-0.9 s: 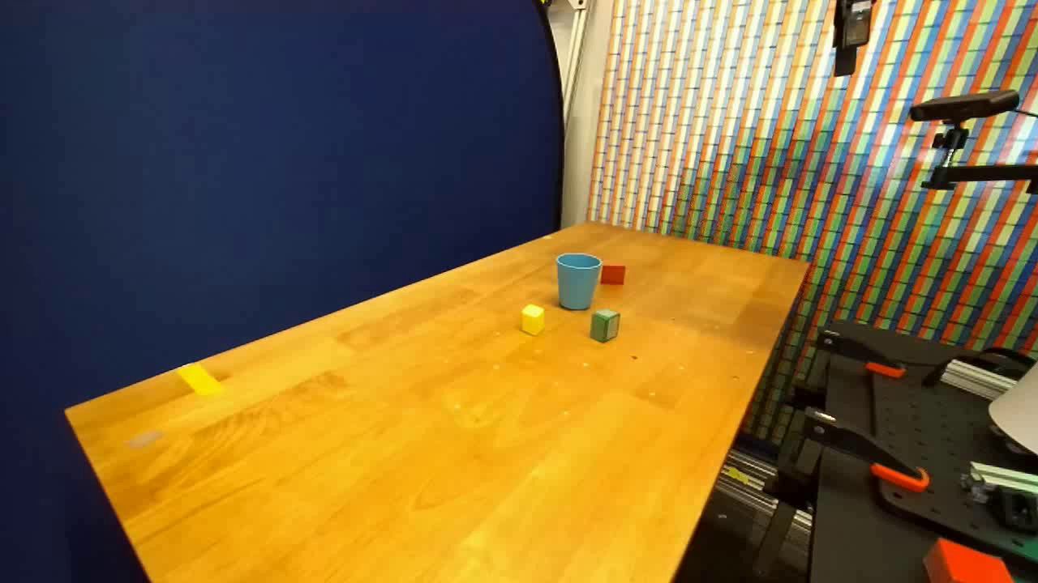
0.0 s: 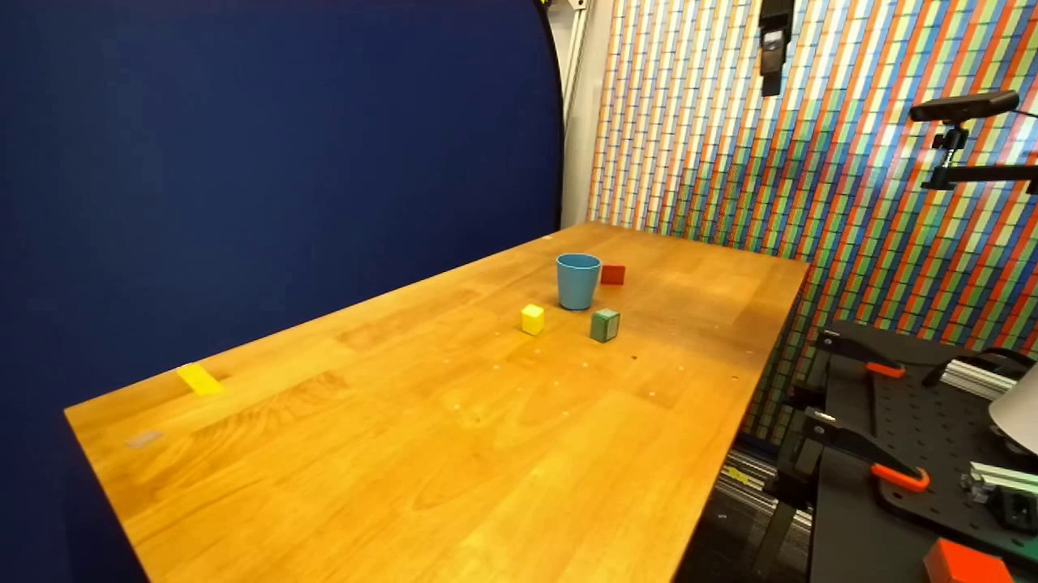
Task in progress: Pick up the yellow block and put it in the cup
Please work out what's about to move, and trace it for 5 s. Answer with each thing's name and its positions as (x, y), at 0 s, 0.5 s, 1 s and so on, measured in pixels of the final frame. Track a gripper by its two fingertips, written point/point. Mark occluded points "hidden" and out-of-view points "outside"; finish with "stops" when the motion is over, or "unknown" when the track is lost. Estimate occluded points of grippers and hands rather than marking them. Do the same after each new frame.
yellow block: (532, 319) (532, 319) (532, 319) (532, 319) (532, 319) (532, 319) (532, 319) (532, 319) (529, 322) (532, 322) (533, 289)
gripper: (772, 95)/(771, 77) (657, 154)/(644, 151) (607, 185)/(587, 186) (568, 206)/(545, 207) (539, 212)/(510, 215) (536, 250)/(504, 258) (531, 302)/(497, 312) (536, 318)/(498, 327) (539, 328)/(506, 335) (538, 333)/(520, 335) (538, 301)/(520, 301)

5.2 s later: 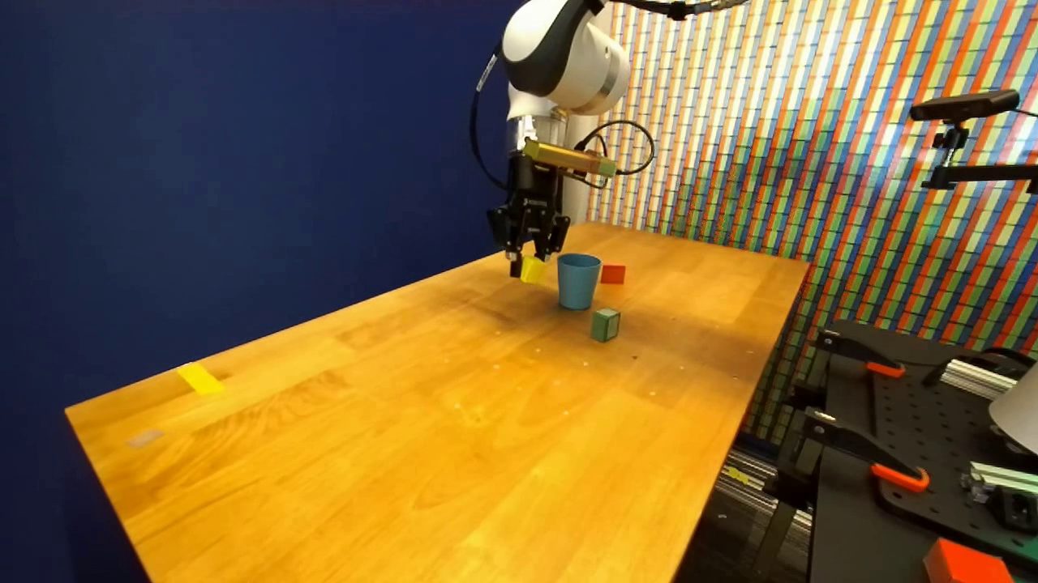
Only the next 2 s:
yellow block: (532, 270) (551, 243) (568, 239) (569, 246) hidden
gripper: (537, 280)/(518, 279) (560, 250)/(541, 249) (579, 247)/(561, 244) (578, 256)/(557, 252) (589, 256)/(544, 247)

